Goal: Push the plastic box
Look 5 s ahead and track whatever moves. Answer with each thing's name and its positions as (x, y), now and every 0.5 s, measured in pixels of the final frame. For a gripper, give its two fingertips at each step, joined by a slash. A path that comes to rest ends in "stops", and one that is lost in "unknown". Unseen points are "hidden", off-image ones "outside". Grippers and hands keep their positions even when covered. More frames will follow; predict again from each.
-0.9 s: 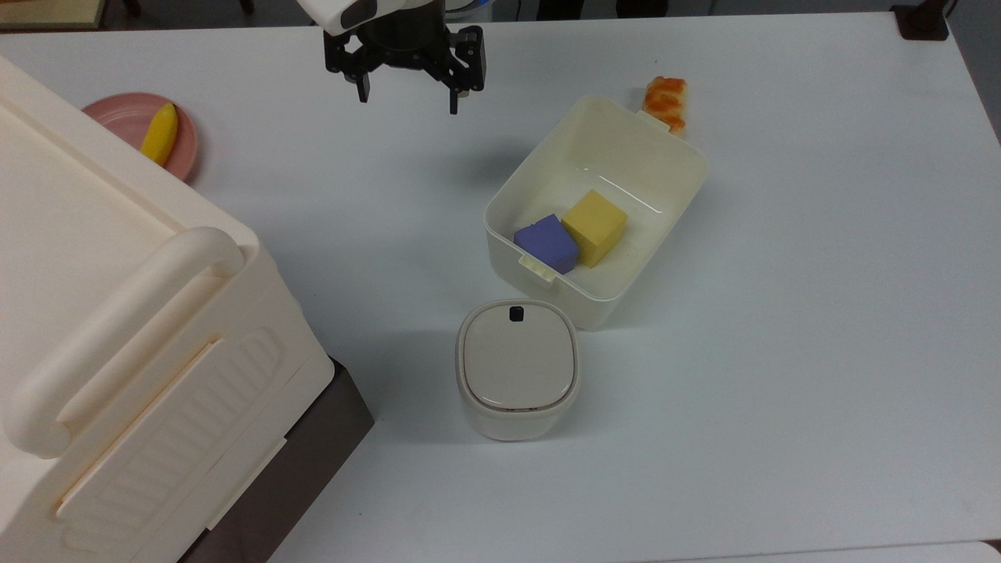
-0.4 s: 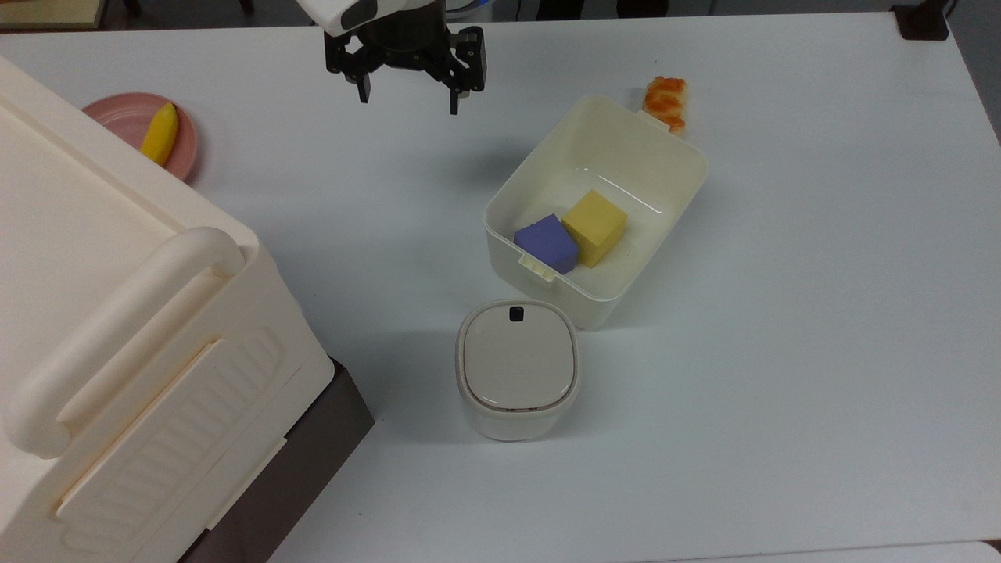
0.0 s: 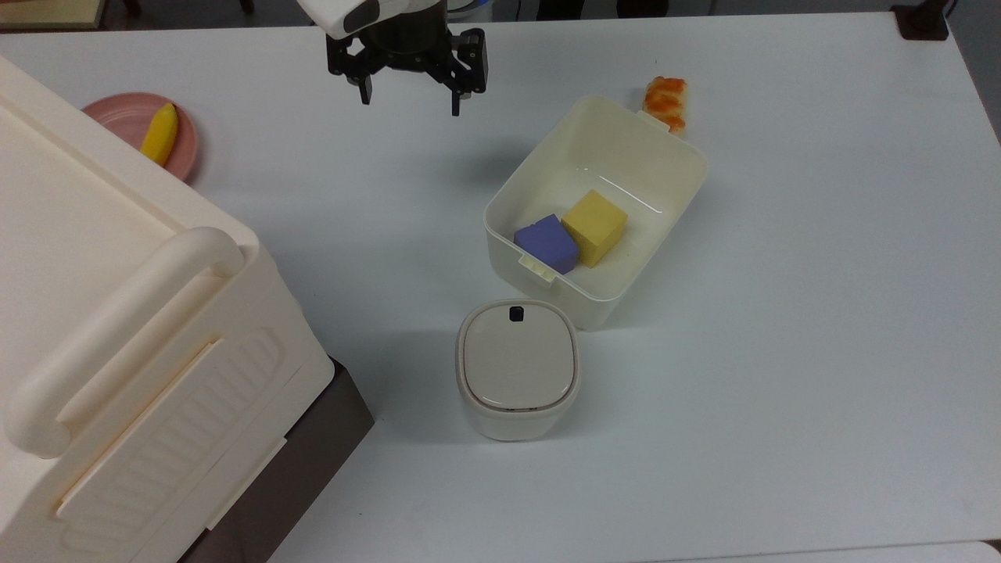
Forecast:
cream plastic box: (594, 213) (594, 213) (594, 213) (594, 213) (594, 213) (594, 213) (600, 216) (632, 235) (657, 249) stops
blue cube: (546, 247) (546, 247) (546, 247) (546, 247) (546, 247) (546, 247) (551, 250) (581, 269) (604, 283) stops
yellow cube: (594, 227) (594, 227) (594, 227) (594, 227) (594, 227) (594, 227) (600, 230) (630, 249) (652, 263) stops
gripper: (371, 99)/(452, 108) (376, 104)/(457, 100) (351, 111)/(412, 67) (393, 132)/(442, 83) (436, 161)/(478, 115) (475, 186)/(513, 142) (501, 195)/(539, 152) (539, 221)/(575, 178) (546, 230)/(582, 188) (487, 188)/(532, 145) (446, 145)/(516, 131)

